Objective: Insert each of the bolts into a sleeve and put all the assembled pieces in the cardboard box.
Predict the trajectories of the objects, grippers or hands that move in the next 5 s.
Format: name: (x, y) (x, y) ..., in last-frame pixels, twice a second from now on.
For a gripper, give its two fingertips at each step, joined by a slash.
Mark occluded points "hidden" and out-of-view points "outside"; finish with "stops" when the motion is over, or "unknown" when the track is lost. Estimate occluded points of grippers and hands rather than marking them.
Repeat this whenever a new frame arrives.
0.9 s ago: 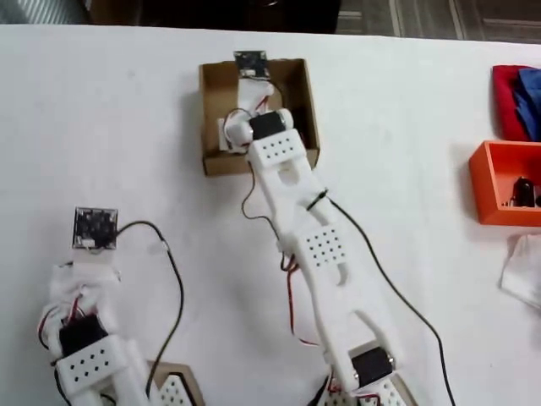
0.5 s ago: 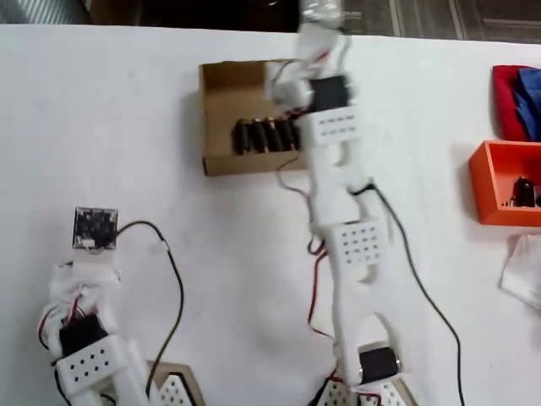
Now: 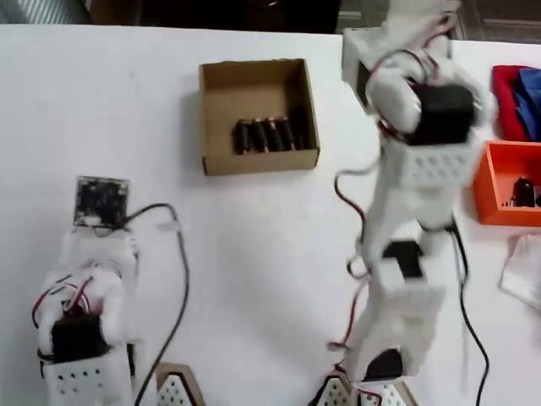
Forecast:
left gripper: (120, 272)/(110, 271) (155, 276)/(145, 272) (150, 285)/(140, 284) (149, 290)/(139, 290) (156, 293)/(145, 293) (160, 295)/(150, 294) stops
right gripper: (369, 103)/(406, 105) (356, 201)/(390, 196) (348, 252)/(381, 252) (343, 273)/(376, 273) (341, 278)/(374, 277) stops

